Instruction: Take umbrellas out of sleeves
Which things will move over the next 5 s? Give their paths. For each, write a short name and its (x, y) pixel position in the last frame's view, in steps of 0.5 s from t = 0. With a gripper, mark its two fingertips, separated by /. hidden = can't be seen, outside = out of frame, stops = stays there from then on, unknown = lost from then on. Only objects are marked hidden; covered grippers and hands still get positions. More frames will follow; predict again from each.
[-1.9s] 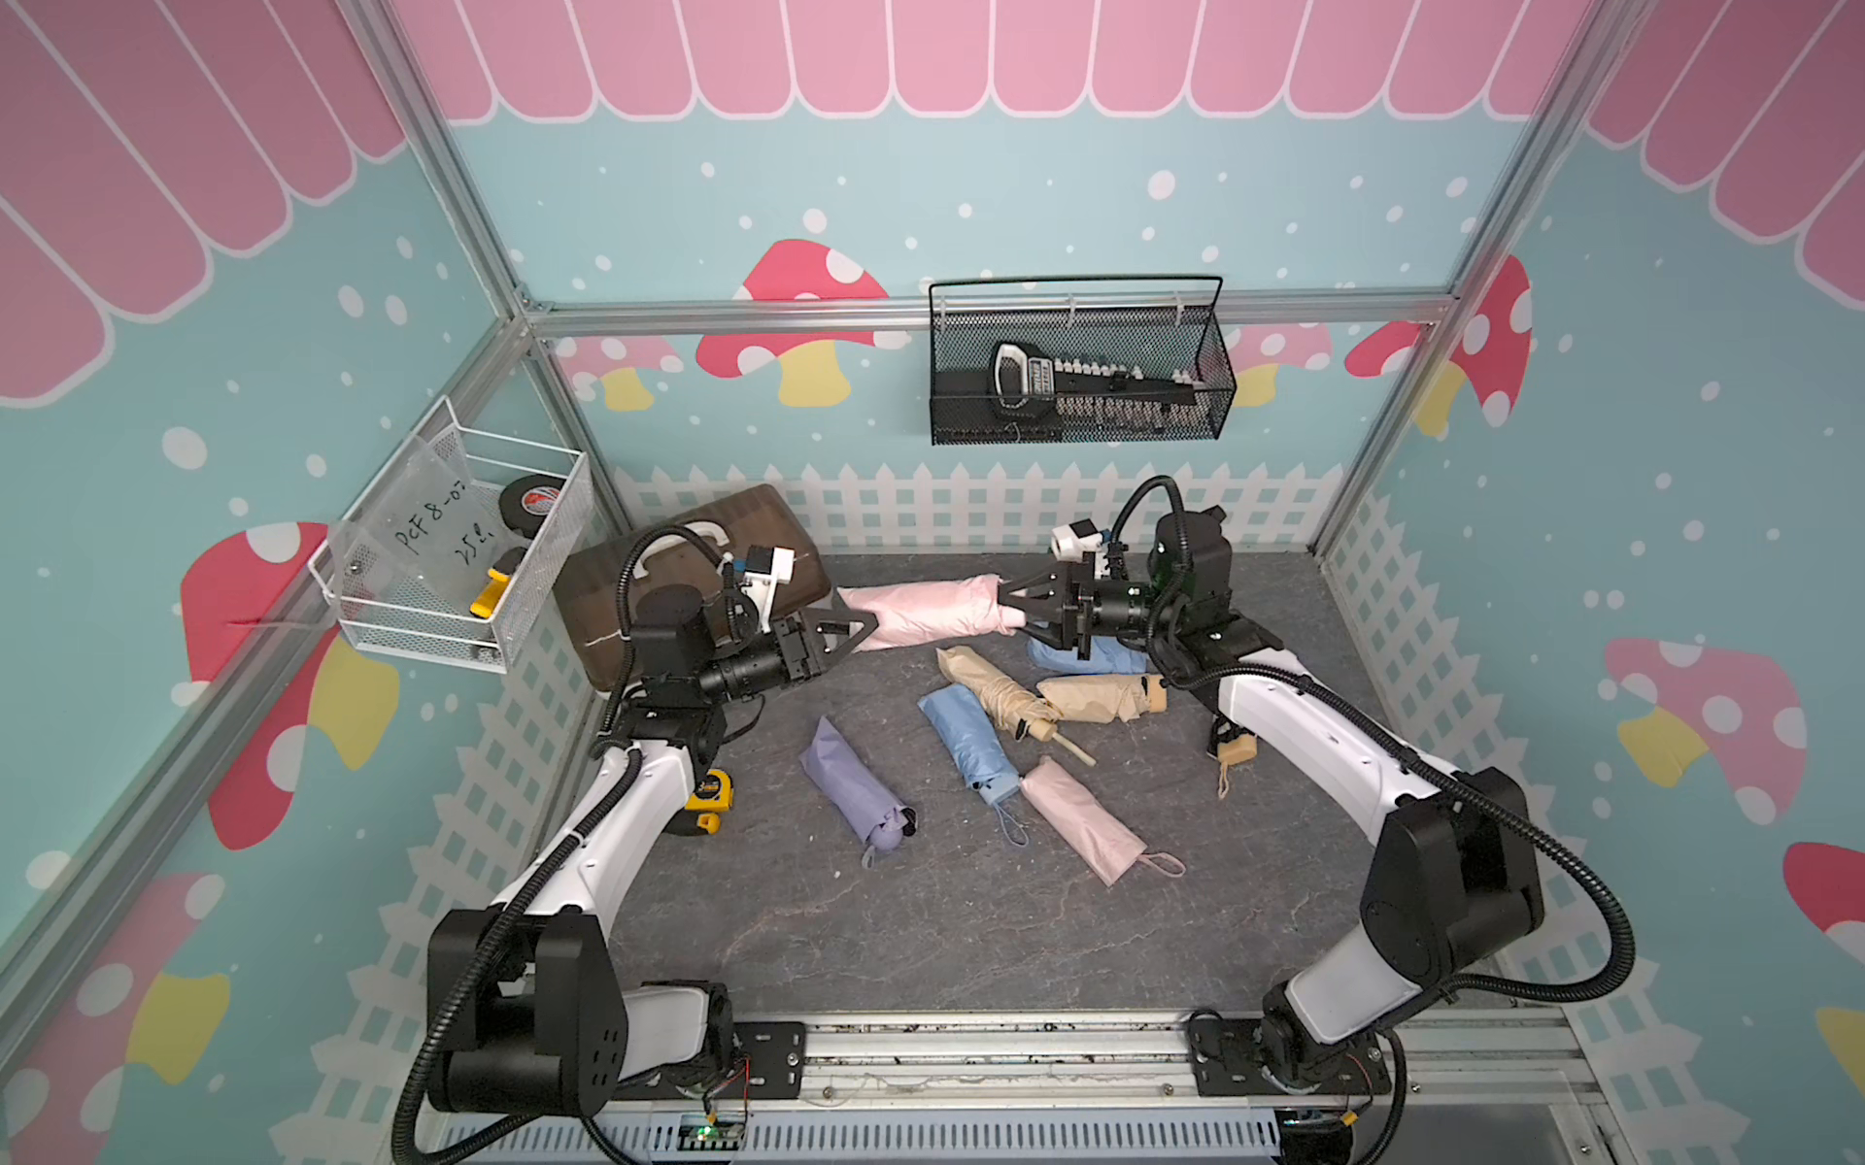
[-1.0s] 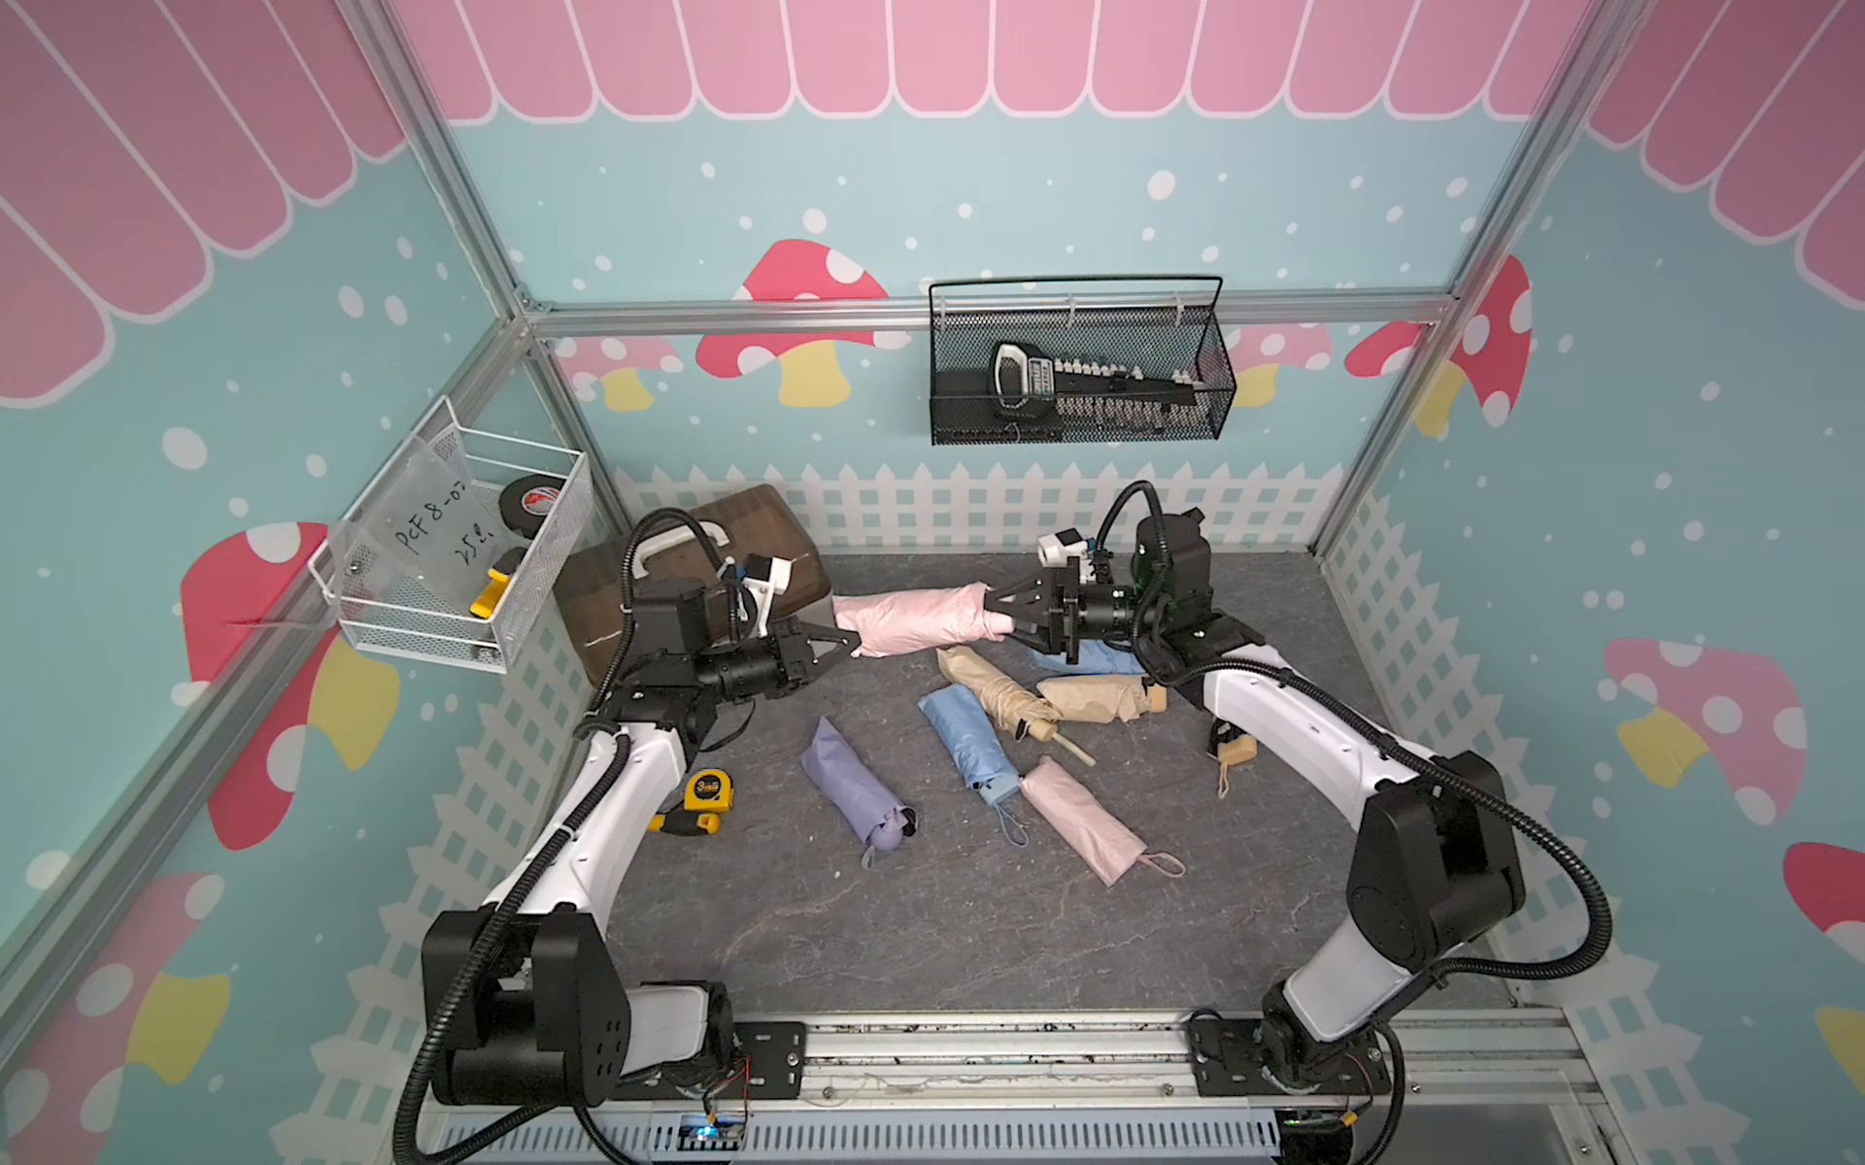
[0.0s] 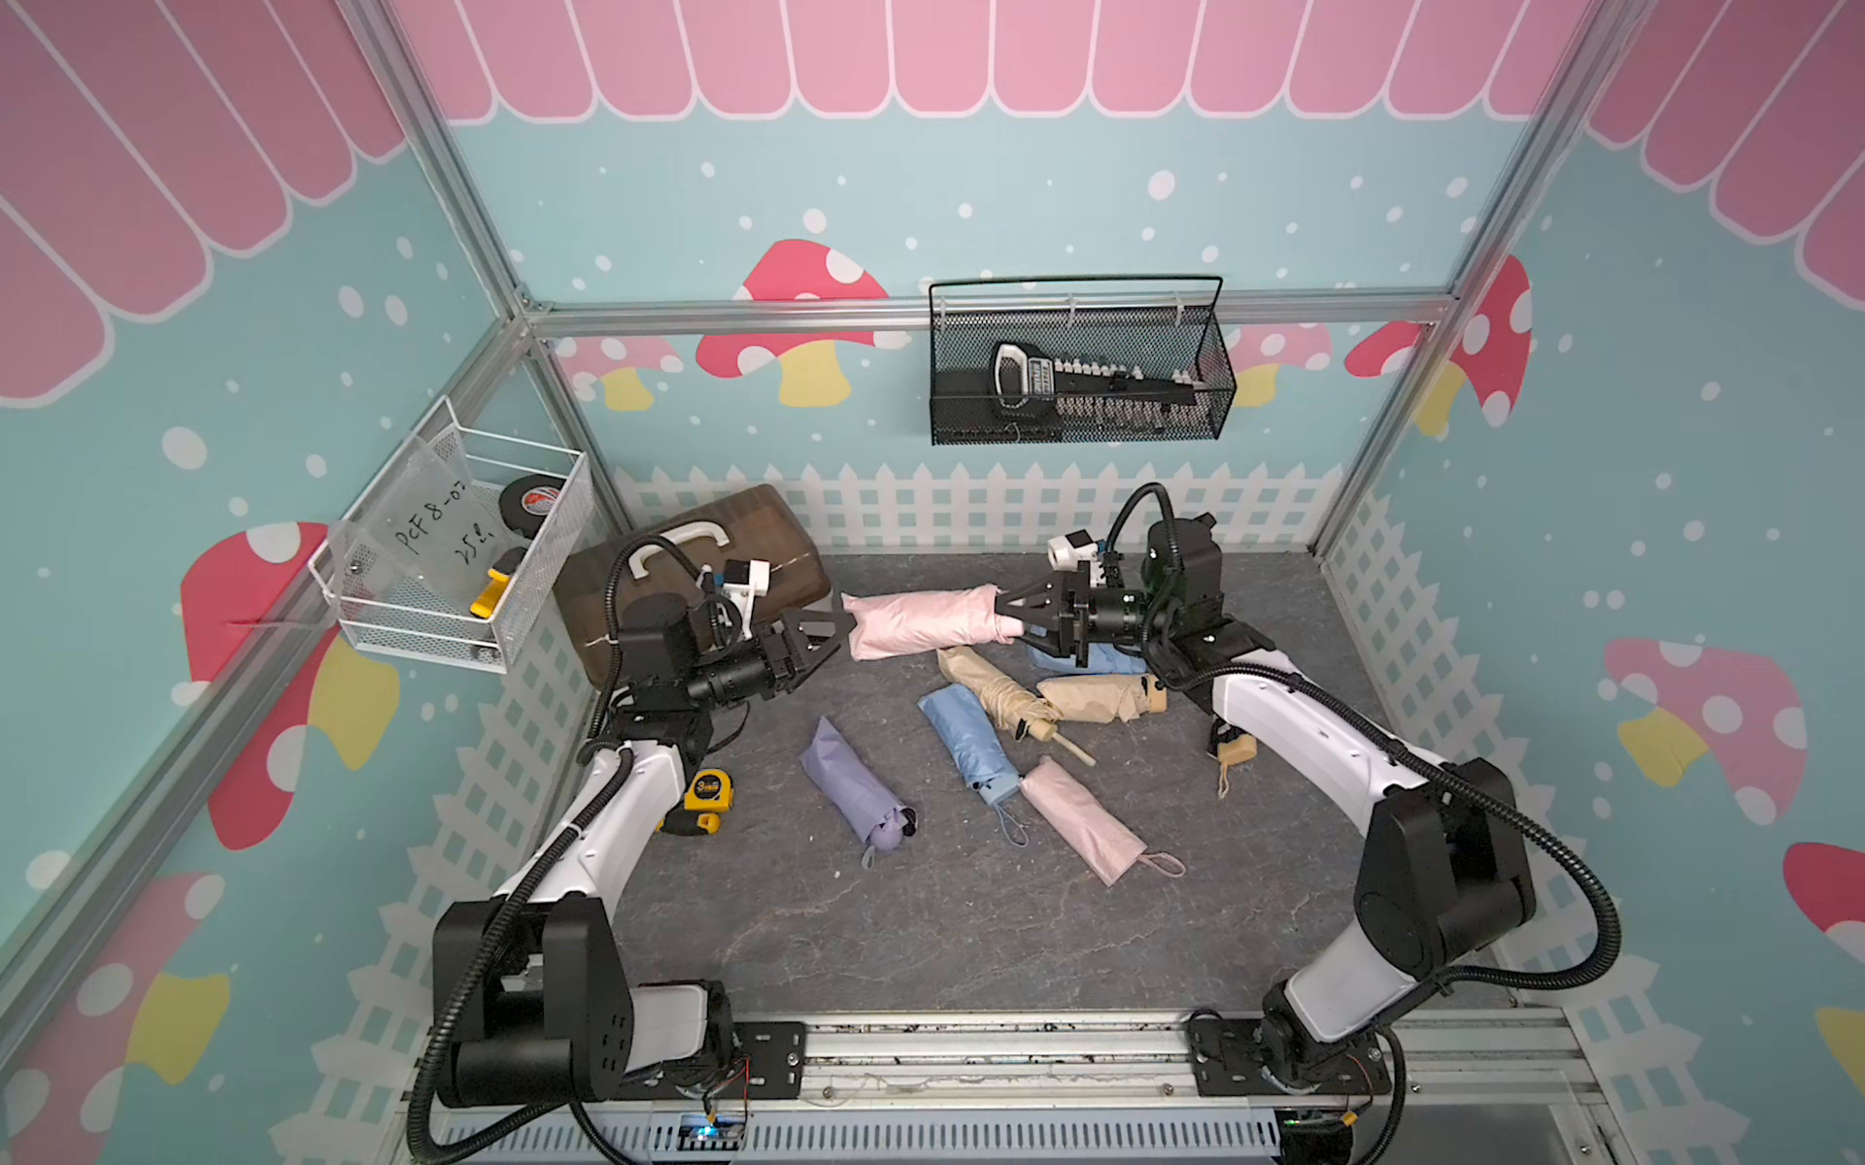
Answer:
robot's left gripper: (839, 643)/(854, 623) (860, 644)/(871, 628) (872, 631)/(872, 630) (844, 640)/(845, 639) (842, 658)/(853, 645) (855, 704)/(891, 684) (840, 704)/(894, 685) (846, 656)/(883, 638) (879, 633)/(897, 619) (878, 632)/(884, 626) (880, 632)/(881, 631)

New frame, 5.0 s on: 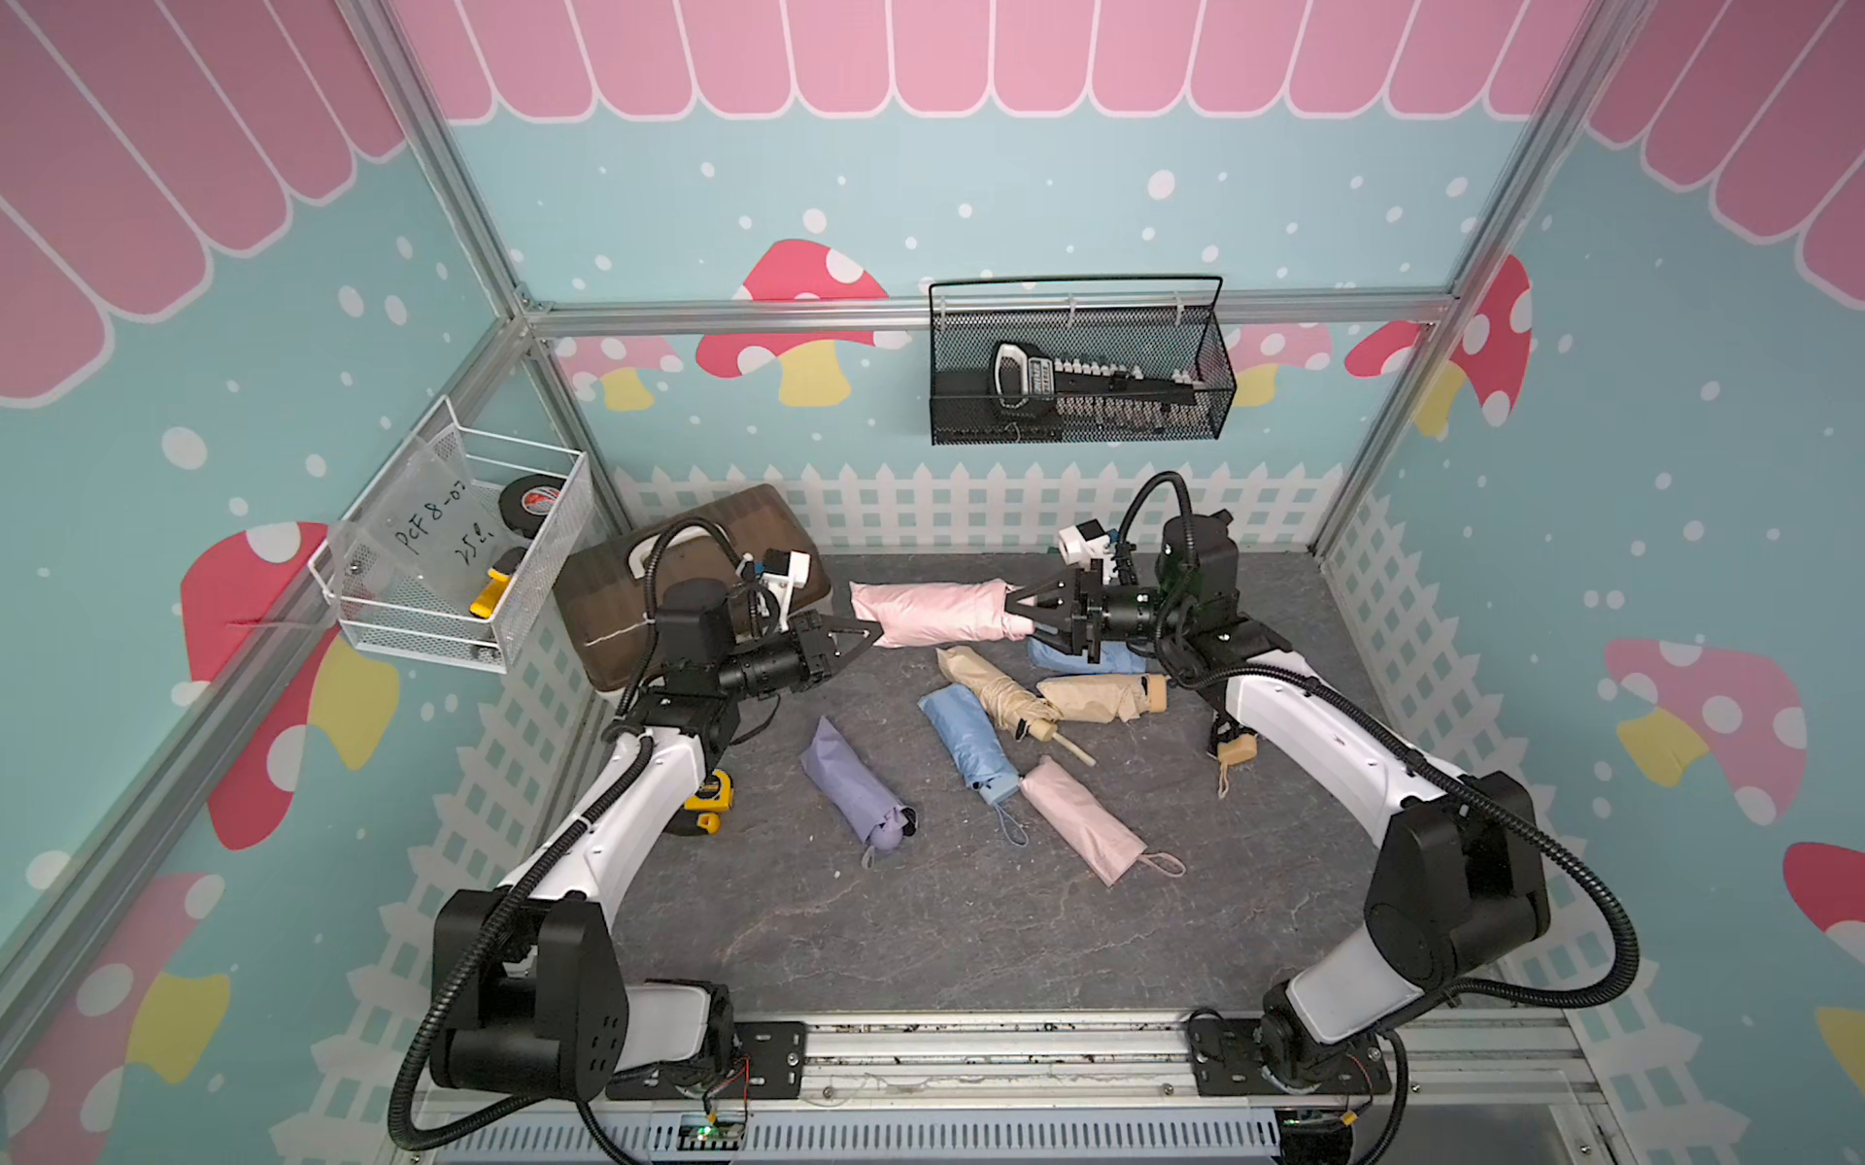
pink folding umbrella: (941, 612) (921, 626) (902, 641) (916, 653) (940, 665) (963, 676) (975, 701) (983, 729) (992, 757) (976, 763) (963, 775)
pink umbrella sleeve: (930, 612) (900, 628) (871, 643) (886, 657) (911, 669) (936, 682) (955, 708) (973, 737) (990, 766) (979, 768) (966, 776)
robot's left gripper: (879, 633)/(880, 632) (866, 669)/(869, 669) (808, 676)/(811, 675) (776, 681)/(778, 680) (786, 685)/(812, 665) (837, 629)/(870, 623) (862, 669)/(895, 669) (867, 679)/(901, 683) (851, 691)/(887, 693) (792, 732)/(833, 715) (779, 757)/(820, 735)
robot's right gripper: (1002, 602)/(1004, 615) (991, 624)/(996, 635) (1006, 621)/(1011, 632) (1111, 597)/(1113, 608) (1121, 625)/(1123, 637) (1082, 642)/(1090, 652) (1044, 685)/(1060, 687) (995, 735)/(1011, 728) (976, 753)/(992, 743) (945, 748)/(961, 737) (898, 758)/(932, 741)

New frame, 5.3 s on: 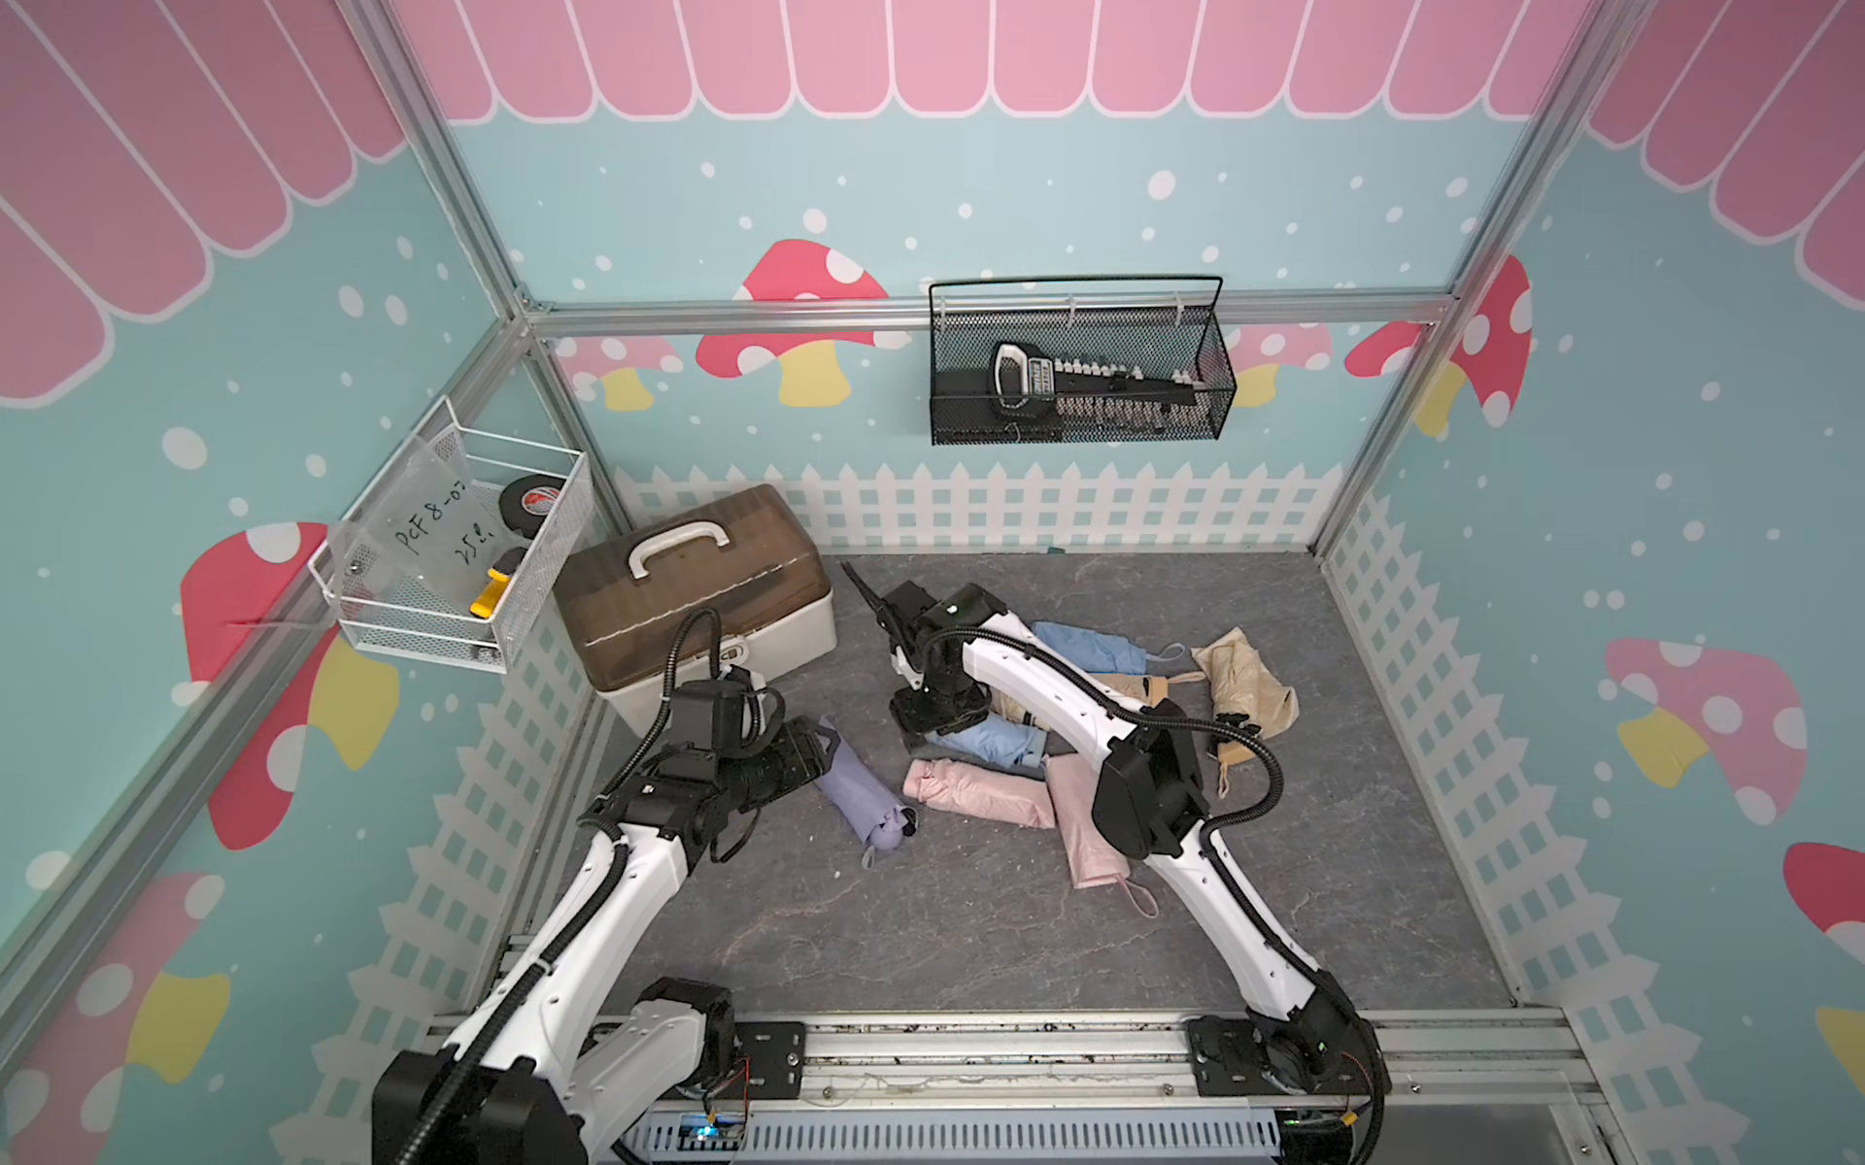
pink folding umbrella: (979, 792) (979, 792) (979, 792) (982, 786) (976, 760) (976, 763) (973, 751) (969, 747) (969, 699) (972, 655) (973, 642)
pink umbrella sleeve: (982, 792) (982, 792) (982, 792) (988, 789) (982, 763) (982, 766) (979, 754) (977, 749) (981, 700) (985, 655) (986, 642)
robot's left gripper: (797, 761)/(836, 739) (850, 725)/(893, 694) (837, 737)/(877, 699) (840, 745)/(879, 706) (862, 723)/(892, 682) (895, 728)/(920, 685) (908, 731)/(928, 696) (919, 721)/(925, 710) (923, 703)/(925, 690) (922, 644)/(920, 631) (922, 640)/(919, 627)
robot's right gripper: (911, 747)/(952, 730) (987, 806)/(1022, 770) (967, 801)/(989, 756) (984, 803)/(994, 782) (972, 777)/(981, 753) (973, 782)/(982, 757) (968, 768)/(978, 743) (962, 763)/(971, 737) (961, 750)/(984, 703) (1061, 651)/(1104, 651) (1047, 641)/(1064, 651)

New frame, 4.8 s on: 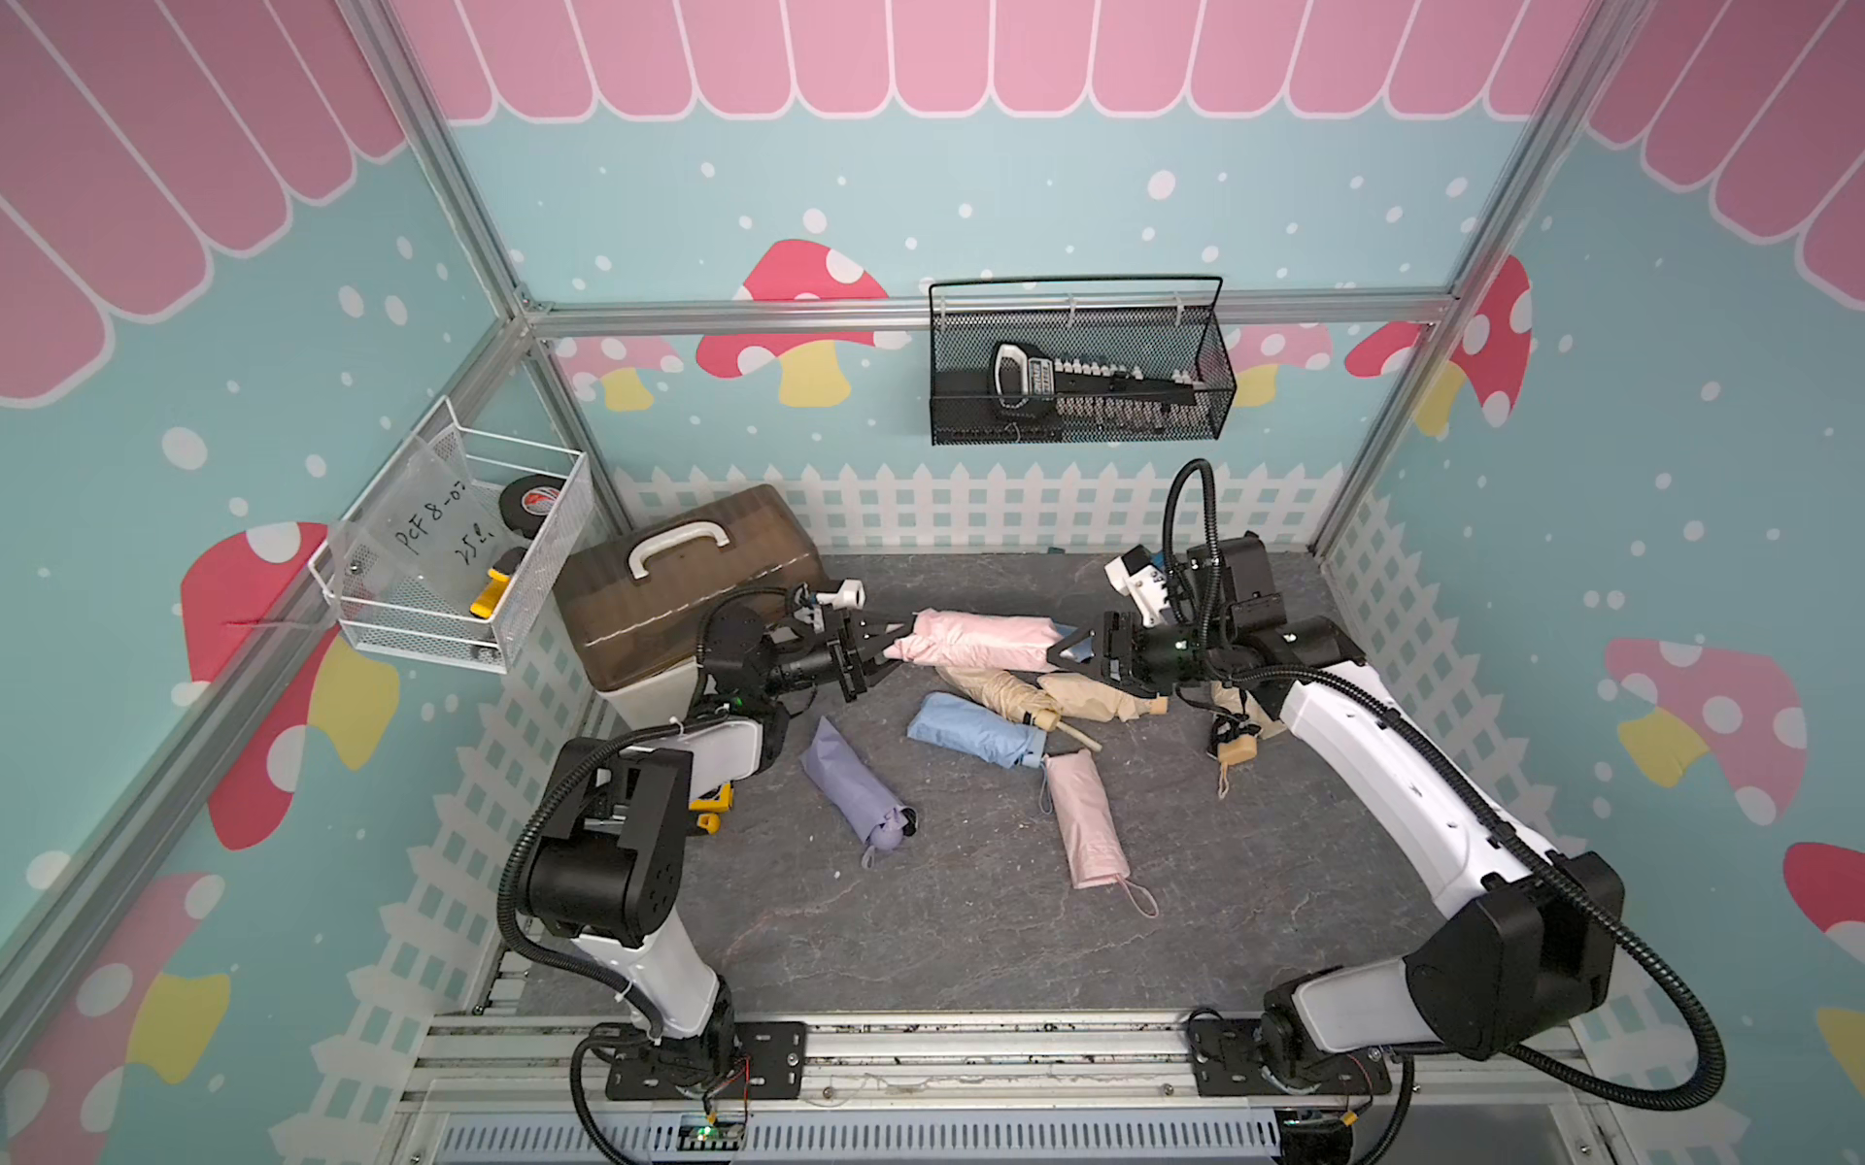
pink folding umbrella: (973, 641) (973, 643) (992, 658) (994, 654) (987, 641) (983, 636) (997, 638) (1016, 641) (1026, 646) (994, 669) (1013, 679)
pink umbrella sleeve: (985, 641) (987, 643) (1009, 658) (1009, 654) (1001, 638) (995, 633) (1011, 636) (1039, 640) (1102, 643) (1199, 674) (1206, 721)
robot's left gripper: (922, 641)/(919, 627) (922, 640)/(919, 627) (919, 655)/(918, 641) (910, 654)/(909, 640) (906, 640)/(904, 626) (903, 635)/(901, 622) (903, 637)/(900, 624) (900, 647)/(899, 633) (880, 651)/(879, 637) (852, 666)/(853, 653) (870, 666)/(871, 652)
robot's right gripper: (1050, 654)/(1079, 668) (1049, 641)/(1051, 643) (1085, 661)/(1086, 661) (1118, 661)/(1119, 661) (1064, 663)/(1099, 675) (1055, 642)/(1080, 652) (1072, 638)/(1073, 638) (1133, 641)/(1135, 641) (1188, 634)/(1190, 633) (1304, 637)/(1306, 636) (1302, 703)/(1304, 704)

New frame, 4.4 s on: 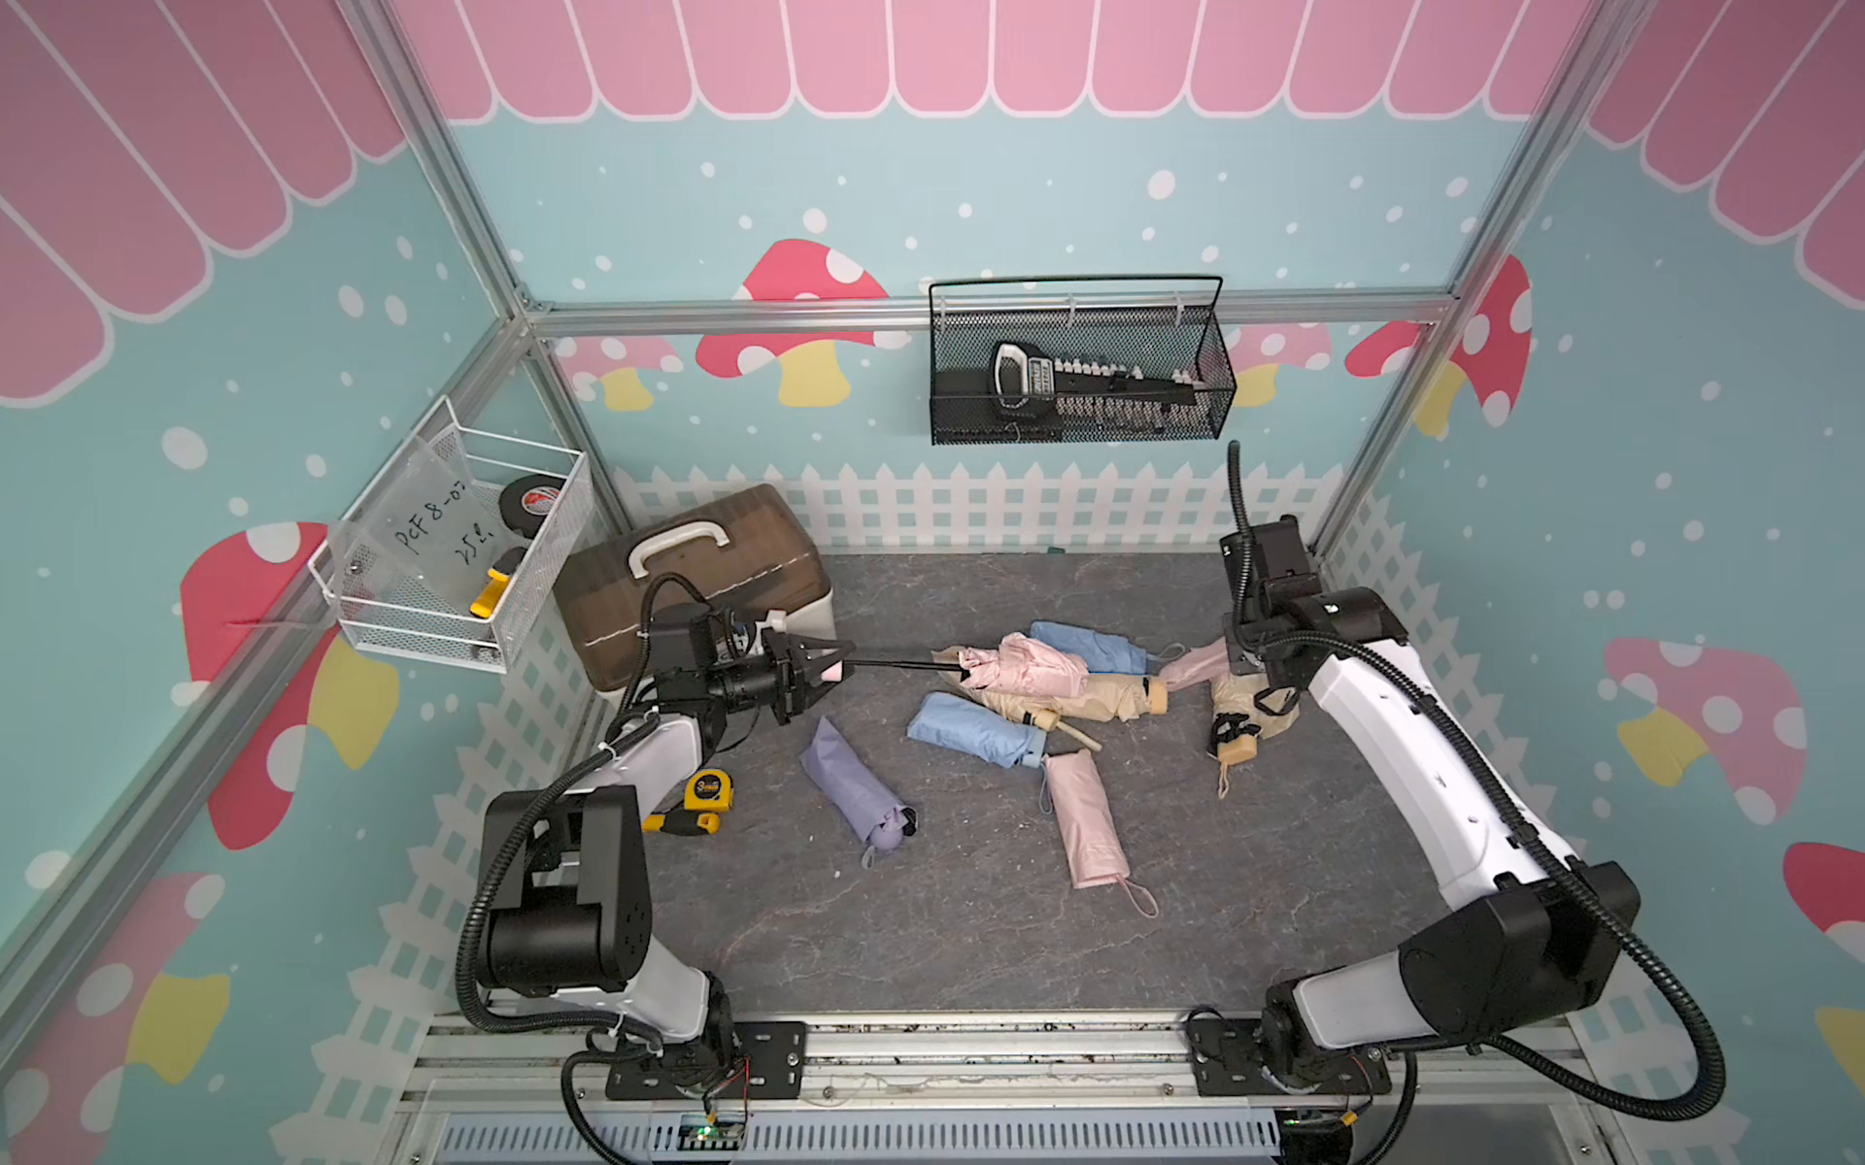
pink folding umbrella: (991, 667) (1009, 677) (1028, 688) (1043, 697) (1047, 691) (1066, 652) (1068, 655) (1042, 665) (1013, 670) (1011, 671) (1046, 694)
pink umbrella sleeve: (1198, 664) (1205, 712) (1212, 760) (1217, 799) stops
robot's left gripper: (853, 665)/(854, 651) (865, 668)/(866, 654) (891, 662)/(893, 649) (904, 672)/(908, 659) (907, 657)/(910, 645) (916, 630)/(915, 617) (919, 642)/(919, 629) (925, 652)/(927, 640) (944, 646)/(947, 634) (966, 664)/(970, 652) (1000, 691)/(1003, 678)
robot's right gripper: (1283, 637)/(1285, 636) (1304, 670)/(1306, 671) (1281, 777)/(1283, 777) (1243, 788)/(1296, 806) (1198, 750)/(1248, 774) (1174, 727)/(1218, 752) (1173, 690)/(1217, 710) (1116, 688)/(1162, 699) (1087, 693)/(1134, 704) (1071, 691)/(1118, 701) (1172, 650)/(1236, 664)

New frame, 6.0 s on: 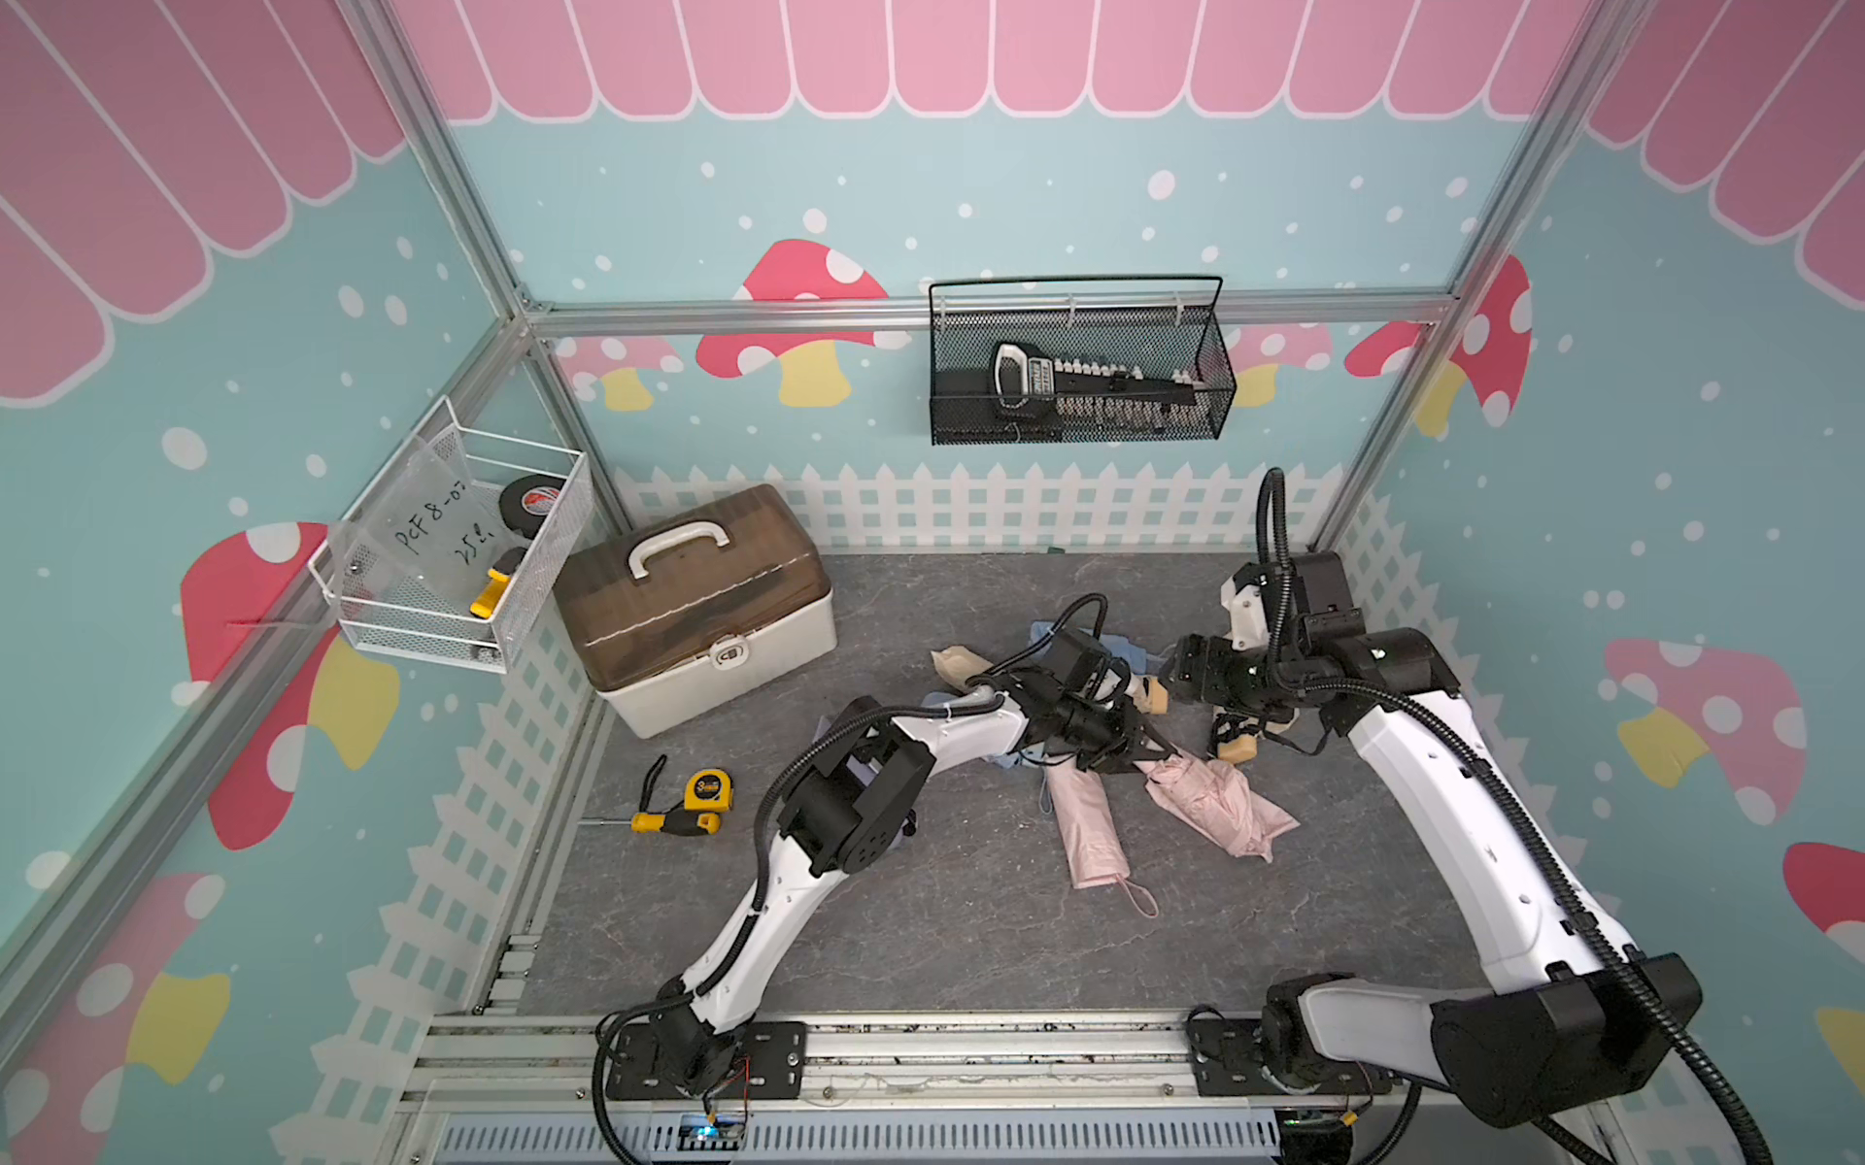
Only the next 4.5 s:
pink sleeved umbrella with wrist loop: (1087, 821) (1086, 821) (1085, 821) (1084, 821) (1084, 822) (1087, 827) (1101, 839) (1073, 837) (1044, 835) (1023, 833)
robot's left gripper: (1162, 767)/(1173, 760) (1142, 785)/(1176, 773) (1121, 777)/(1169, 765) (1037, 728)/(1086, 714) (959, 756)/(1009, 743) (922, 779)/(970, 762) (920, 777)/(966, 758) (951, 772)/(988, 747) (958, 784)/(992, 759) (934, 797)/(970, 770)
robot's right gripper: (1163, 676)/(1225, 690) (1161, 687)/(1226, 699) (1159, 683)/(1224, 696) (1164, 732)/(1227, 745) (1071, 814)/(1129, 805) (1059, 826)/(1092, 812) (1081, 841)/(1101, 829) (1030, 829)/(1044, 812) (1014, 832)/(1027, 813) (1005, 850)/(1016, 830)

